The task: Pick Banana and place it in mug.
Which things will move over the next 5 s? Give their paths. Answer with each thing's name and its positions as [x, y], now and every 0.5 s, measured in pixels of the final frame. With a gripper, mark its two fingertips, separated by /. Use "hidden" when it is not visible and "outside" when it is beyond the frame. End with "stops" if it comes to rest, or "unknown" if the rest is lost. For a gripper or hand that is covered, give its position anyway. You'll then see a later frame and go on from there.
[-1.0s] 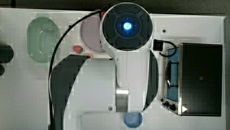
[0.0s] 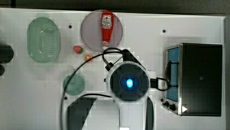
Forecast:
yellow peeled banana: hidden [117, 73] [117, 73] [117, 73] [117, 73] [117, 73] [121, 71] [115, 73] [102, 75] [70, 87] [59, 80]
gripper: [128, 88]/[114, 72] [127, 97]/[115, 86] [132, 79]/[118, 73] [129, 86]/[116, 82] [129, 82]/[118, 79] [125, 81]/[119, 80] [127, 79]/[120, 77] [128, 82]/[118, 80] [103, 87]/[94, 85] [66, 99]/[58, 96] [56, 90]/[50, 87]

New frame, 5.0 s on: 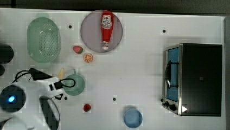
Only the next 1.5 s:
gripper: [56, 91]/[49, 87] [76, 93]/[65, 86] [74, 87]/[59, 77] [83, 85]/[66, 71]

